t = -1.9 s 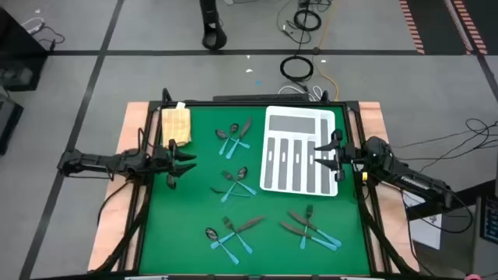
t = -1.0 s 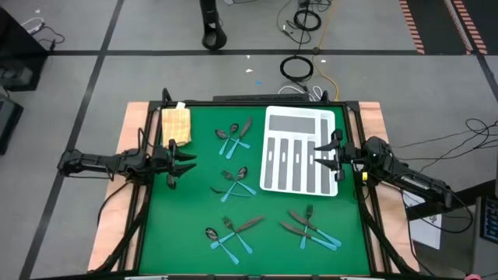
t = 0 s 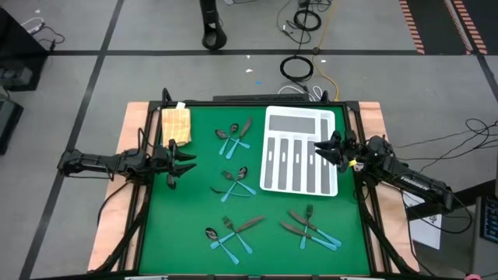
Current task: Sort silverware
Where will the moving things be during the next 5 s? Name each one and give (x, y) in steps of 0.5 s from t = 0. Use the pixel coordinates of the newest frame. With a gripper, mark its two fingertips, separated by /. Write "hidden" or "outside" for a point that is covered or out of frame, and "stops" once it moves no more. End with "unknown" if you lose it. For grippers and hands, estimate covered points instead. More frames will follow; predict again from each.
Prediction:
blue-handled knife: (315, 229) (315, 229) (315, 229) (315, 229) (315, 229) (315, 229) (315, 229) (316, 228) (317, 226) (318, 224) (320, 201)
robot's left gripper: (197, 158)/(197, 166) (188, 141)/(188, 147) (149, 111)/(147, 116) (159, 102)/(161, 108) (161, 103)/(164, 109) (161, 103)/(164, 108) (163, 105)/(166, 111) stops
robot's right gripper: (316, 149)/(315, 144) (324, 134)/(322, 131) (352, 105)/(352, 97) (330, 185)/(332, 179) (322, 213)/(326, 207) (312, 229)/(319, 217) (310, 230)/(317, 218) (310, 231)/(316, 218) (314, 223)/(317, 219) (314, 225)/(314, 225) (304, 198)/(304, 198)

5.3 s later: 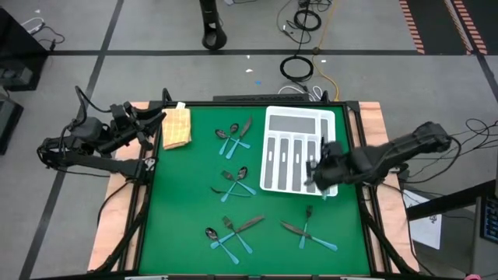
blue-handled knife: (324, 169) (312, 159) (312, 164) stops
robot's left gripper: (165, 108)/(168, 114) (166, 110)/(169, 115) (166, 109)/(169, 115) (166, 109)/(169, 115) (166, 109)/(169, 115) (166, 109)/(169, 115) (166, 110)/(170, 116) (197, 122)/(202, 126) (236, 126)/(241, 129) (245, 128)/(250, 132) (240, 131)/(245, 135)
robot's right gripper: (320, 163)/(320, 163) (307, 157)/(308, 157) (309, 163)/(309, 163) (301, 164)/(311, 163) (279, 152)/(285, 145) (243, 120)/(252, 115) (241, 133)/(250, 130) (257, 109)/(267, 104) (318, 98)/(330, 92) (334, 96)/(345, 89) (334, 97)/(345, 89)

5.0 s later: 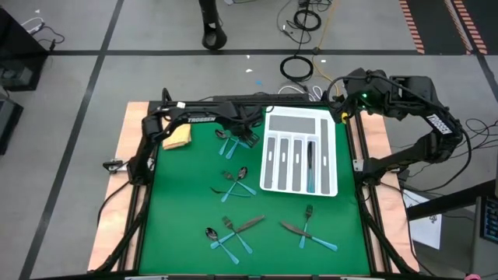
blue-handled knife: (240, 138) (240, 138) (240, 138) (241, 138) (257, 140) (283, 145) (309, 149) (313, 153) (310, 155) (310, 157) (310, 161)
robot's left gripper: (240, 131)/(245, 135) (241, 132)/(246, 136) (241, 137)/(246, 140) (244, 138)/(244, 138) (246, 128)/(246, 128) (300, 121)/(300, 121) (313, 147)/(313, 147) (318, 152)/(318, 152) (313, 152)/(313, 152) (312, 155)/(313, 155) (313, 159)/(313, 159)
robot's right gripper: (334, 97)/(345, 89) (334, 97)/(345, 89) (334, 97)/(344, 89) (334, 97)/(345, 89) (345, 90)/(357, 81) (386, 82)/(398, 77) (391, 83)/(404, 77) stops

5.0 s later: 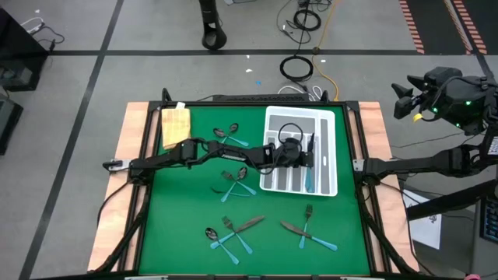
robot's left gripper: (313, 159)/(313, 159) (314, 160)/(316, 160) (313, 155)/(317, 156) (319, 153)/(322, 154) (273, 156)/(276, 164) (251, 192)/(256, 200) (245, 215)/(251, 222) (241, 225)/(245, 233) (240, 225)/(244, 234) (240, 227)/(244, 236) (242, 224)/(246, 232)
robot's right gripper: (391, 84)/(404, 77) (388, 86)/(401, 79) (387, 87)/(399, 80) (387, 88)/(399, 80) (387, 88)/(399, 80) (385, 91)/(396, 82) (379, 99)/(388, 89) (378, 100)/(387, 90) stops

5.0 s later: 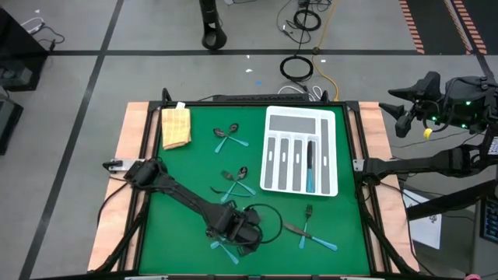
blue-handled knife: (237, 232) (237, 232) (237, 232) (237, 232) (237, 232) (238, 230) (239, 226) (249, 214) (258, 198) (285, 168) (306, 148)
robot's left gripper: (242, 224)/(246, 232) (246, 221)/(250, 229) (243, 223)/(248, 231) (241, 225)/(246, 233) (238, 224)/(242, 233) (239, 228)/(240, 230) (242, 223)/(243, 225) (249, 213)/(250, 215) (258, 197)/(259, 198) (289, 163)/(291, 163) (305, 143)/(307, 143)

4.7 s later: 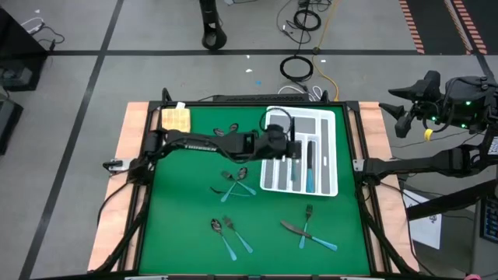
blue-handled knife: (293, 149) (315, 148) (314, 150) (313, 163) (313, 166) stops
robot's left gripper: (297, 147)/(298, 147) (318, 146)/(320, 146) (317, 149)/(319, 150) (317, 163)/(318, 163) (316, 165)/(319, 166) (315, 163)/(321, 165) (311, 133)/(316, 138) (219, 117)/(225, 123) (204, 135)/(210, 143) stops
robot's right gripper: (377, 103)/(385, 92) (377, 103)/(385, 92) (377, 103)/(385, 92) (377, 103)/(385, 92) (377, 103)/(385, 92) (377, 104)/(385, 92) (364, 130)/(367, 118) (331, 180)/(331, 171) (320, 214)/(323, 203) (315, 239)/(316, 227) (309, 242)/(310, 230)

